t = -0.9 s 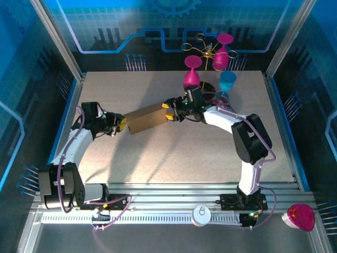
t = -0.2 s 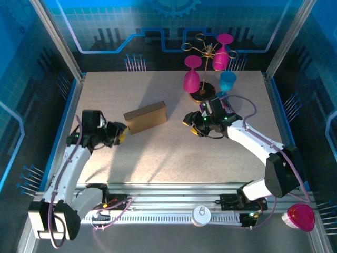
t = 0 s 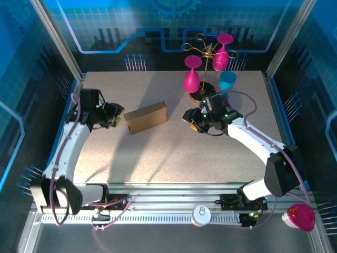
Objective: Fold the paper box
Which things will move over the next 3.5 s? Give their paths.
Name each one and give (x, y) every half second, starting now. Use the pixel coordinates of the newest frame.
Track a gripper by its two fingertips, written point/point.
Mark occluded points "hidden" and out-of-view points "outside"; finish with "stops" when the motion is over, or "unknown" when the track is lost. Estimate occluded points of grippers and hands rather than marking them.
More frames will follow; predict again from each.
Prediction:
brown cardboard box: (146, 118) (145, 117) (148, 121) (155, 139) stops
robot's left gripper: (120, 118)/(123, 112) (132, 94)/(134, 92) (152, 111)/(154, 109) (143, 108)/(150, 102) (93, 131)/(108, 116) (89, 143)/(108, 137) (97, 127)/(114, 122) (106, 119)/(123, 116)
robot's right gripper: (184, 119)/(191, 125) (181, 119)/(186, 123) (183, 126)/(186, 128) (190, 122)/(199, 127) (227, 117)/(247, 126) (227, 130)/(247, 129) (219, 119)/(238, 117) (217, 123)/(235, 120)

